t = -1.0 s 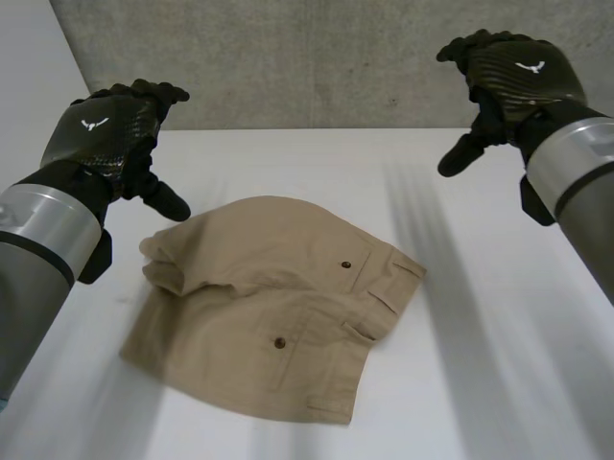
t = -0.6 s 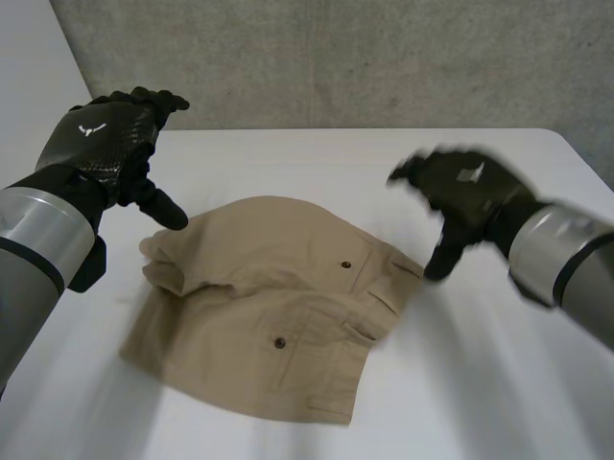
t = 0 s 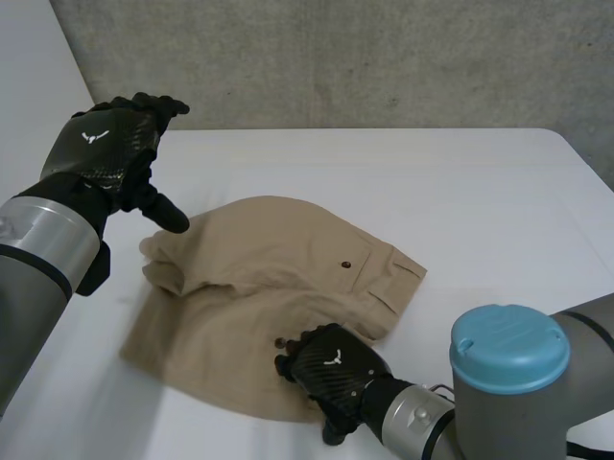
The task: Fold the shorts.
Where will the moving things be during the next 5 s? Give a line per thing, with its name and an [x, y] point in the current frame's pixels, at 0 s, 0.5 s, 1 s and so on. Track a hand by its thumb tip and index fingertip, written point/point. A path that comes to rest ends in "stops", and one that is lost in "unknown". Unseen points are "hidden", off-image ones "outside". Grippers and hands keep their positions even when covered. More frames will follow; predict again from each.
khaki shorts: [268, 305] [275, 280] [315, 241] [351, 250] [343, 249] [332, 247] [321, 245] stops
left black robot hand: [184, 227]/[188, 109] [185, 228]/[188, 110] [185, 227]/[186, 109] [203, 256]/[211, 150] [237, 289]/[252, 204] [241, 262]/[249, 188] [246, 235]/[246, 172] [247, 251]/[243, 192] [245, 262]/[245, 194] [220, 266]/[234, 169] [211, 253]/[223, 142]
right black robot hand: [331, 440]/[282, 373] [328, 323]/[304, 293] [353, 143]/[337, 117] [393, 154]/[375, 110] [423, 235]/[392, 152] [439, 276]/[402, 194] [454, 318]/[411, 237] [456, 331]/[412, 251] [455, 327]/[414, 244] [453, 283]/[426, 190] [468, 239]/[456, 132]

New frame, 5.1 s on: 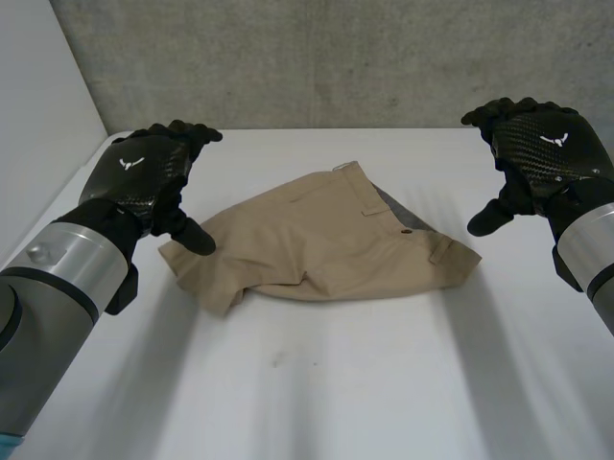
khaki shorts: [319, 244] [319, 244] [319, 244] [319, 244] [319, 244] [321, 240] [324, 234] [319, 235] [287, 260] [278, 271] [279, 271]
left black robot hand: [210, 249]/[221, 137] [211, 217]/[219, 100] [214, 200]/[222, 82] [218, 205]/[228, 90] [221, 207]/[230, 94] [223, 211]/[231, 125] [225, 215]/[233, 162] [222, 209]/[229, 182] [205, 193]/[214, 157] [203, 295]/[228, 220] [210, 290]/[227, 245]
right black robot hand: [472, 230]/[463, 121] [459, 216]/[448, 105] [451, 208]/[436, 98] [448, 207]/[429, 100] [445, 214]/[422, 110] [444, 219]/[422, 138] [445, 224]/[423, 170] [438, 223]/[418, 193] [418, 220]/[400, 187] [437, 280]/[404, 204] [413, 282]/[390, 212]

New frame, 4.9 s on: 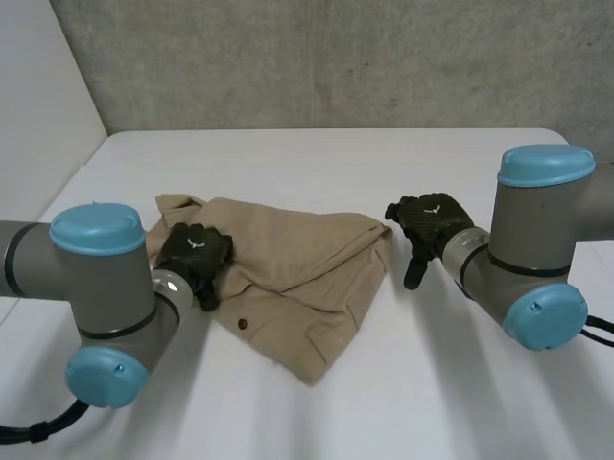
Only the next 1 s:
khaki shorts: [278, 271] [282, 272] [245, 258]
left black robot hand: [210, 306]/[229, 257] [207, 228]/[217, 198] [184, 161]/[197, 129]
right black robot hand: [411, 286]/[388, 216] [420, 269]/[402, 197] [355, 275]/[346, 232]

